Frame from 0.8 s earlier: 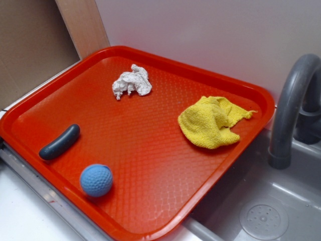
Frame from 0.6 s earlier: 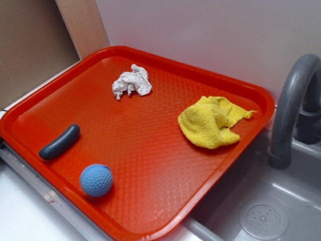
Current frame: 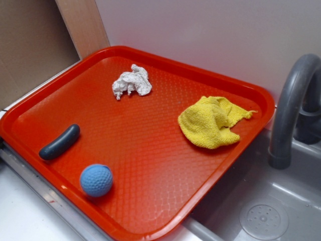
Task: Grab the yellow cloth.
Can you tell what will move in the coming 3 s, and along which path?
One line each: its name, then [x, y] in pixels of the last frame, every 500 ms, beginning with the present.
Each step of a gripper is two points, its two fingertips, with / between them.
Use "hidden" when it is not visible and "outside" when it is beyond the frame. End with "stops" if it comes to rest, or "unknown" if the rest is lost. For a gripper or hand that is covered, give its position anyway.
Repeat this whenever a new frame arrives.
yellow cloth: [212, 122] [212, 122] [212, 122] [212, 122] [217, 123] [203, 100] [188, 75]
robot's right gripper: outside [59, 35]/[88, 25] [140, 77]/[176, 75] [184, 105]/[224, 107] [204, 120]/[238, 127] [207, 116]/[222, 121] [148, 44]/[159, 45]

